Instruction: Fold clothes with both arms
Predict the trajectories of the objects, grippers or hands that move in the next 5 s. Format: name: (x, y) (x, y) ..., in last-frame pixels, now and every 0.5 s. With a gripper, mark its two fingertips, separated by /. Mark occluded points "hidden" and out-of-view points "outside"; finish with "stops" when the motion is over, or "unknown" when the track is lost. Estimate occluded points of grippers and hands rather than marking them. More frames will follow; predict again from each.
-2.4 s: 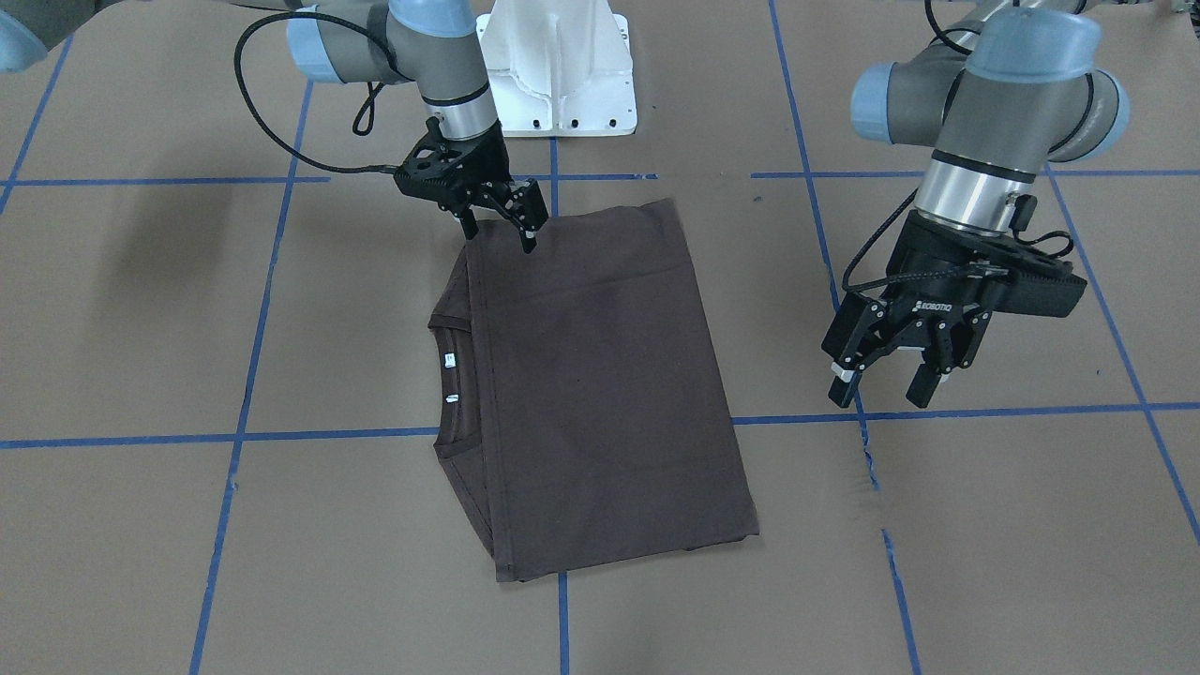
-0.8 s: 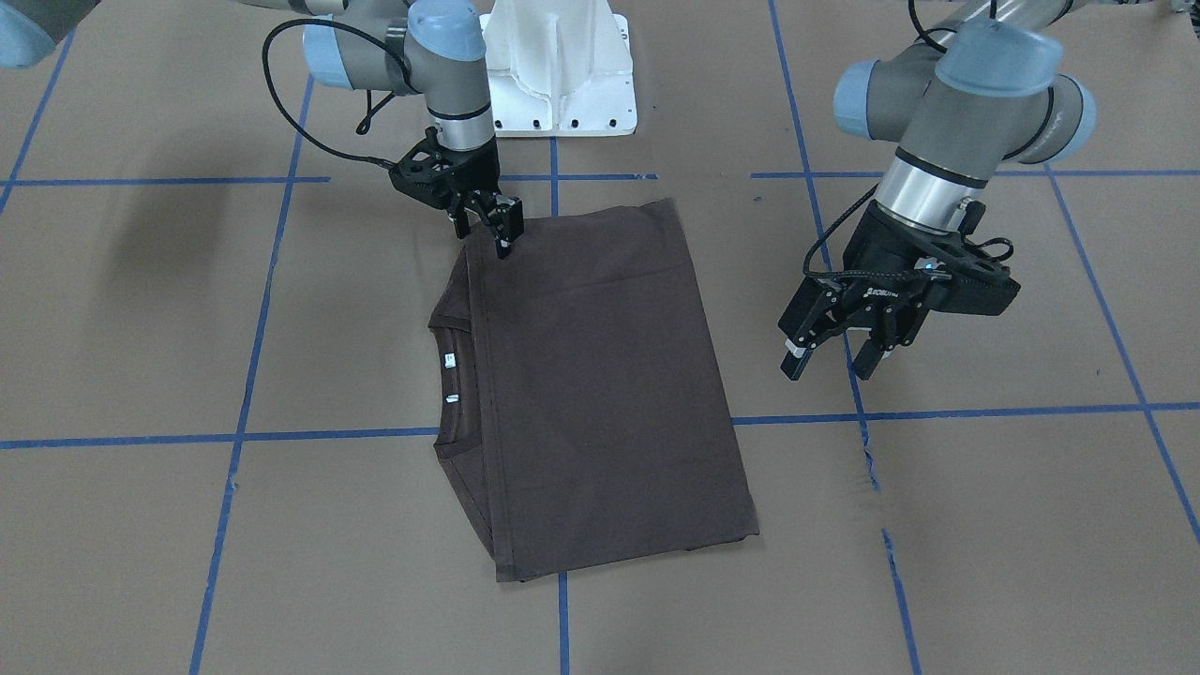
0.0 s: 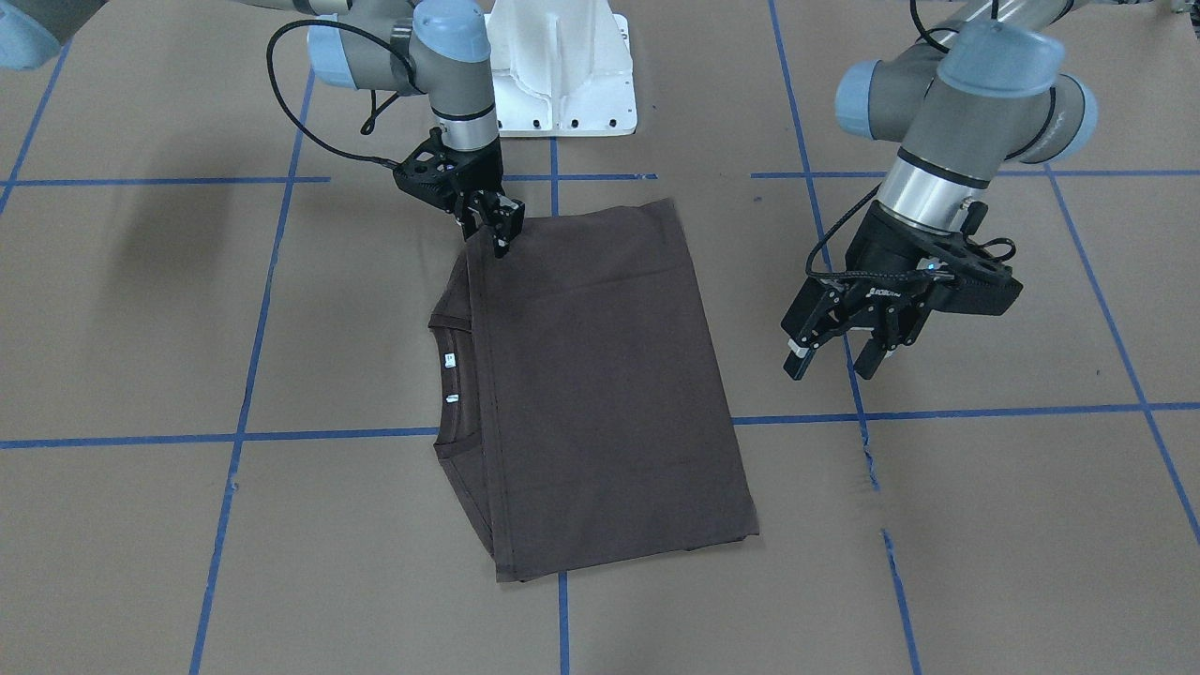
dark brown t-shirt: (589, 390) (589, 390) (589, 390) (586, 384) (582, 376) (579, 368) (576, 362) (574, 356) (565, 346) (555, 336) (554, 352)
robot's left gripper: (858, 375)/(794, 374) (859, 375)/(794, 375) (831, 360)/(770, 360) (719, 260)/(669, 263) (678, 203)/(634, 212) (678, 186)/(637, 197) (668, 192)/(647, 197) (651, 178)/(650, 178) (648, 149)/(647, 149) (656, 201)/(654, 201) (674, 259)/(672, 259)
robot's right gripper: (500, 256)/(472, 243) (494, 253)/(481, 247) (492, 246)/(489, 245) (494, 227)/(492, 226) (490, 216)/(488, 215) (491, 214)/(488, 213) (491, 214)/(488, 213) (488, 199)/(485, 198) (475, 157)/(472, 156) (459, 210)/(456, 209) (463, 284)/(460, 282)

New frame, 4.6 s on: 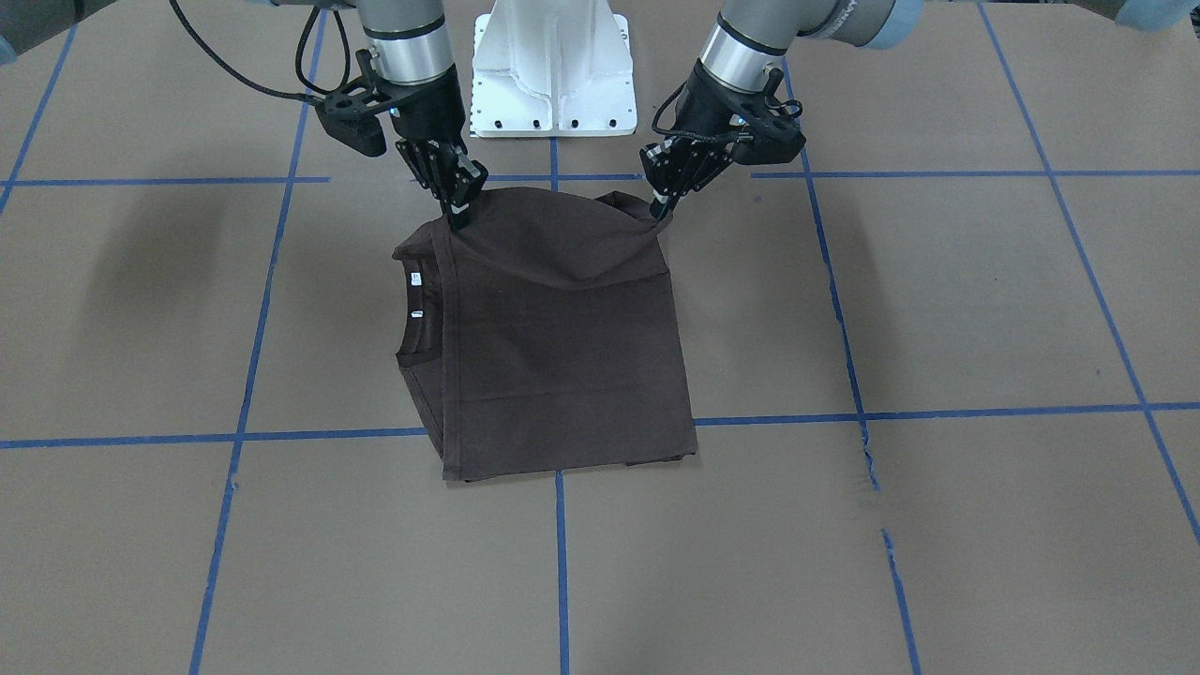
dark brown t-shirt: (553, 334) (554, 358) (556, 380) (557, 395) stops
robot's left gripper: (658, 216)/(657, 216) (675, 272)/(673, 272) (699, 356)/(697, 356) (769, 484)/(726, 492) (816, 454)/(745, 458) (883, 395)/(812, 384) (1160, 341)/(1073, 317) outside outside/(1198, 236) outside/(1178, 238) outside/(1172, 222)
robot's right gripper: (459, 227)/(456, 226) (463, 296)/(460, 294) (471, 363)/(468, 360) (466, 500)/(435, 479) (409, 509)/(350, 475) (292, 469)/(230, 445) (34, 418)/outside outside outside outside outside

